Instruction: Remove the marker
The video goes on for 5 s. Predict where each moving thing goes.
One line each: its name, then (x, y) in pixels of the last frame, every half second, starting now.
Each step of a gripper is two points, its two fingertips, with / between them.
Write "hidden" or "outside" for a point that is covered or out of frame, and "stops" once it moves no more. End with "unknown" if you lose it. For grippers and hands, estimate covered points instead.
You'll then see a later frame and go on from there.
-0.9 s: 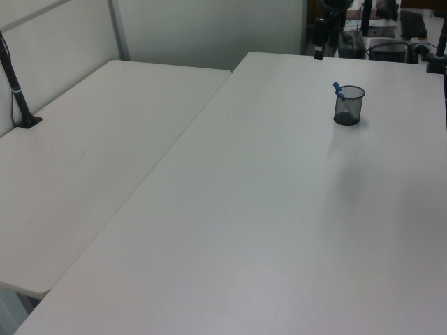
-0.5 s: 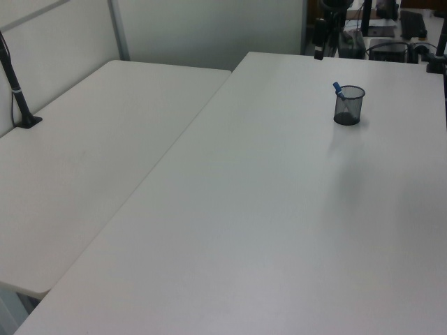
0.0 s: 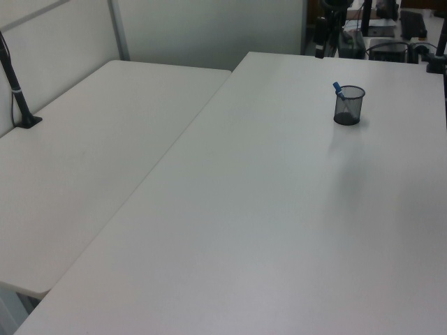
blue and white marker: (345, 102) (345, 102) (345, 102) (345, 102) (345, 101) (345, 100) (346, 66) (347, 54) (344, 96) (332, 158) (326, 164)
gripper: (332, 46)/(319, 58) (346, 36)/(345, 50) (347, 62)/(344, 78) (342, 76)/(338, 91) (339, 88)/(337, 93) (338, 89)/(337, 91) (342, 57)/(341, 60) (342, 27)/(340, 29) (333, 81)/(331, 83) (319, 145)/(317, 147) (309, 155)/(307, 158)

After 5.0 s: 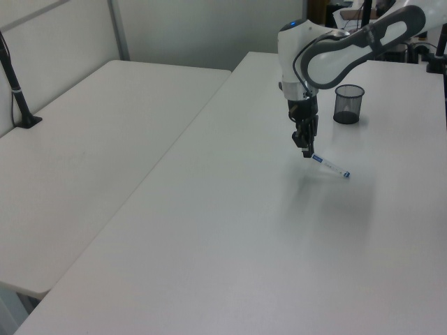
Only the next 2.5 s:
blue and white marker: (327, 163) (317, 168) stops
gripper: (310, 154)/(309, 157) (299, 164)/(297, 167) (303, 142)/(291, 157) (331, 79)/(317, 92) (351, 45)/(335, 56) (348, 38)/(337, 49)

